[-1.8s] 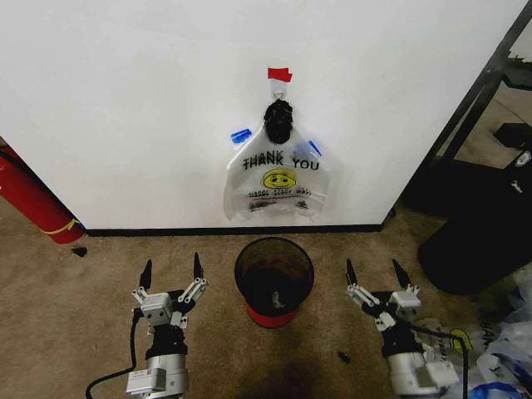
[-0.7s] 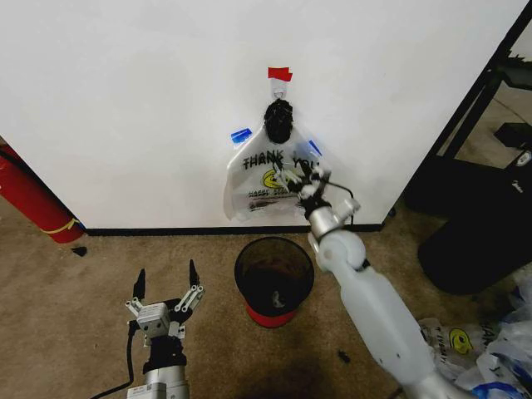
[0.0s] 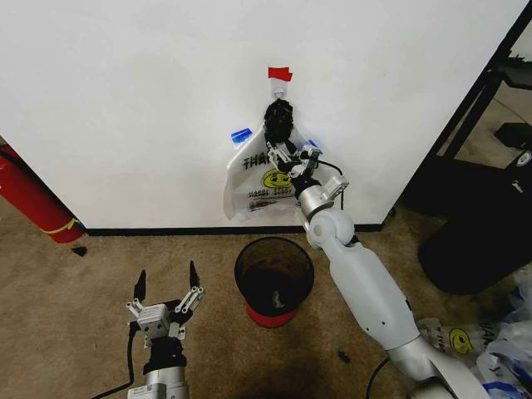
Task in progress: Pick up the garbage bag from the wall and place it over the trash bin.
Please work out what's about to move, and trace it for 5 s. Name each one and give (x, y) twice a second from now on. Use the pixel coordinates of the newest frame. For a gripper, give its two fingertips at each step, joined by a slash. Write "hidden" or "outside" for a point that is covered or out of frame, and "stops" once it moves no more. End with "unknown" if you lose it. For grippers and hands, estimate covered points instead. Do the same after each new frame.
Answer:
translucent plastic bag with blue handles: (278, 172) (278, 172) (278, 172) (278, 172) (278, 172) (278, 172) (276, 175) (278, 178) (283, 182) (285, 187) (286, 189)
robot's left gripper: (145, 271)/(190, 262) (145, 271)/(190, 262) (146, 271)/(191, 262) (147, 271)/(191, 263) (148, 271)/(192, 263) (146, 271)/(190, 262) (149, 269)/(193, 261) (152, 265)/(196, 258) (157, 261)/(201, 256) stops
robot's right gripper: (284, 139)/(267, 136) (278, 137)/(275, 136) (286, 146)/(283, 145) (286, 143)/(271, 140) (278, 136)/(275, 135) (279, 136)/(279, 136) (284, 175)/(284, 175) (298, 211)/(298, 211) (317, 248)/(317, 248) (327, 289)/(327, 289) (334, 327)/(334, 327)

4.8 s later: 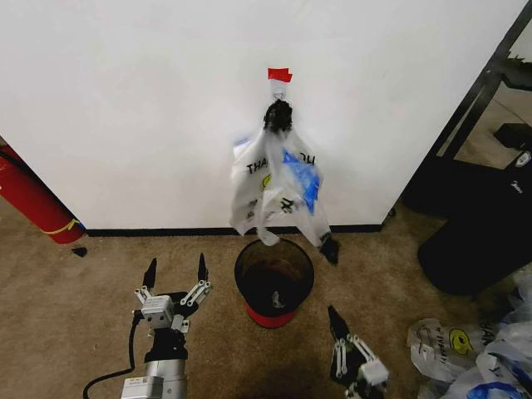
translucent plastic bag with blue handles: (287, 190) (285, 188) (282, 185) (281, 184) (281, 184) (280, 184) (278, 181) stops
robot's left gripper: (156, 260)/(200, 255) (162, 257)/(206, 253) (175, 237)/(220, 241) (194, 242)/(237, 247) (186, 244)/(230, 248) (182, 244)/(226, 247) (187, 234)/(228, 233) (244, 199)/(274, 189) (258, 202)/(286, 194) (251, 190)/(271, 182) (259, 185)/(265, 183)
robot's right gripper: (331, 309)/(331, 309) (338, 316)/(338, 316) (337, 268)/(327, 269) (335, 220)/(313, 218) (306, 204)/(290, 199) (294, 201)/(290, 200) (295, 195)/(295, 195) (268, 199)/(268, 199) (266, 198)/(265, 198) (269, 201)/(269, 201) (271, 201)/(271, 201)

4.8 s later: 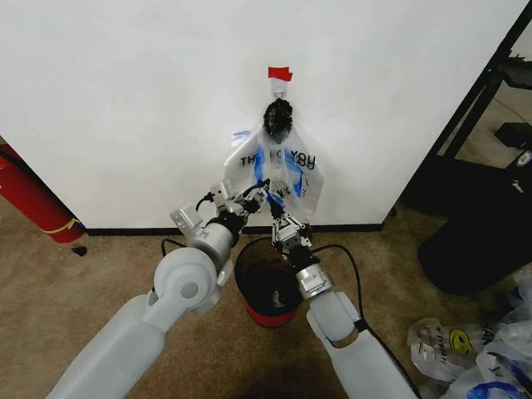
translucent plastic bag with blue handles: (277, 179) (275, 180) (273, 181) (273, 181) (274, 181) (274, 181) (280, 189) (284, 204) (285, 211) stops
robot's left gripper: (256, 186)/(267, 181) (259, 183)/(259, 183) (247, 179)/(247, 179) (247, 179)/(248, 179) (248, 181)/(248, 181) (249, 181)/(249, 181) (242, 187)/(242, 187) (244, 213)/(244, 213) (235, 220)/(235, 220) (221, 205)/(222, 205) (206, 177)/(206, 177)
robot's right gripper: (271, 202)/(271, 202) (271, 200)/(271, 200) (316, 211)/(300, 215) (318, 195)/(292, 192) (305, 185)/(291, 179) (301, 182)/(299, 182) (316, 194)/(316, 194) (330, 223)/(330, 223) (346, 217)/(346, 217) (357, 206)/(357, 206) (369, 199)/(369, 199)

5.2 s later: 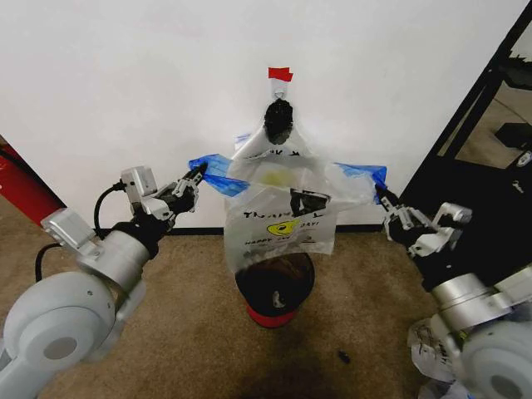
translucent plastic bag with blue handles: (284, 210) (283, 233) (278, 244) (279, 256) (278, 263) (277, 269) (277, 280) stops
robot's left gripper: (205, 166)/(205, 166) (224, 189)/(224, 189) (238, 208)/(238, 208) (235, 231)/(235, 231) (237, 246)/(237, 246) (229, 275)/(230, 275) (232, 296)/(232, 296) (229, 309)/(230, 309) (231, 298)/(231, 298) (231, 294)/(231, 294) (222, 303)/(229, 303)
robot's right gripper: (380, 188)/(379, 188) (354, 205)/(354, 205) (334, 218)/(334, 218) (329, 243)/(329, 243) (329, 252)/(329, 252) (329, 276)/(329, 276) (327, 286)/(327, 286) (323, 290)/(323, 290) (321, 279)/(321, 279) (317, 269)/(317, 269) (334, 277)/(325, 278)

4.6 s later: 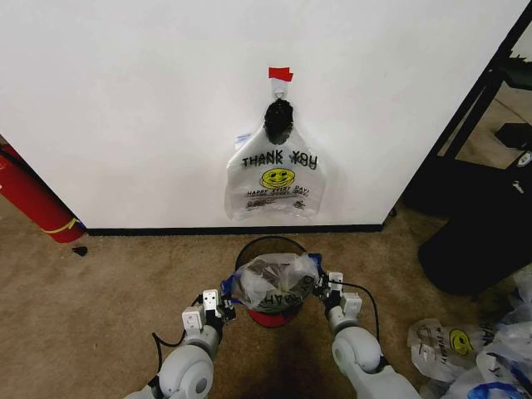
translucent plastic bag with blue handles: (274, 283) (275, 283) (277, 284) (278, 284) (278, 284) (278, 284) (280, 284) (283, 283) (292, 272) (271, 267) (272, 275)
black mesh trash bin with red base: (274, 281) (274, 281) (274, 281) (274, 281) (274, 281) (274, 281) (277, 280) (281, 278) (286, 268) (261, 266) (262, 275)
robot's left gripper: (230, 294)/(230, 294) (219, 307)/(230, 306) (202, 278)/(234, 279) (205, 245)/(237, 252) (246, 223)/(270, 236) (262, 221)/(280, 236) (263, 235)/(271, 245) (266, 241)/(267, 242) (267, 234)/(268, 235) (221, 242)/(222, 242) (229, 261)/(230, 261)
robot's right gripper: (317, 270)/(317, 270) (340, 277)/(327, 279) (386, 277)/(352, 280) (404, 283)/(363, 283) (417, 287)/(371, 286) (423, 284)/(375, 283) (420, 279)/(373, 279) (420, 279)/(373, 278) (416, 278)/(370, 277) (403, 284)/(360, 284) (399, 286)/(358, 285)

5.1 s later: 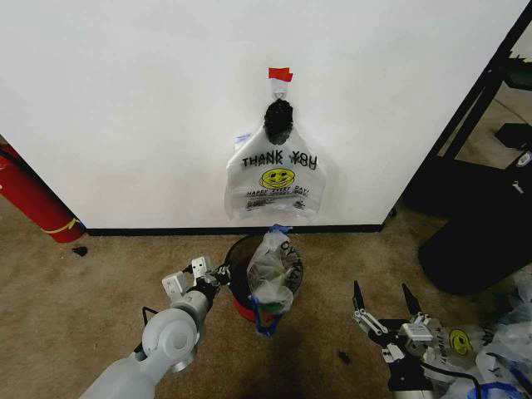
robot's left gripper: (229, 262)/(229, 262) (223, 267)/(230, 264) (199, 236)/(224, 230) (224, 246)/(254, 261) (247, 255)/(263, 265) (250, 259)/(253, 260) (246, 257)/(246, 257) (245, 259)/(245, 259) (246, 261)/(246, 261) stops
robot's right gripper: (400, 286)/(358, 285) (399, 285)/(357, 284) (399, 289)/(359, 287) (399, 295)/(358, 291) (399, 293)/(359, 289) (399, 289)/(360, 284) (371, 274)/(338, 270) (322, 262)/(291, 260) (311, 268)/(282, 262) (304, 272)/(284, 268) (294, 269)/(289, 268)

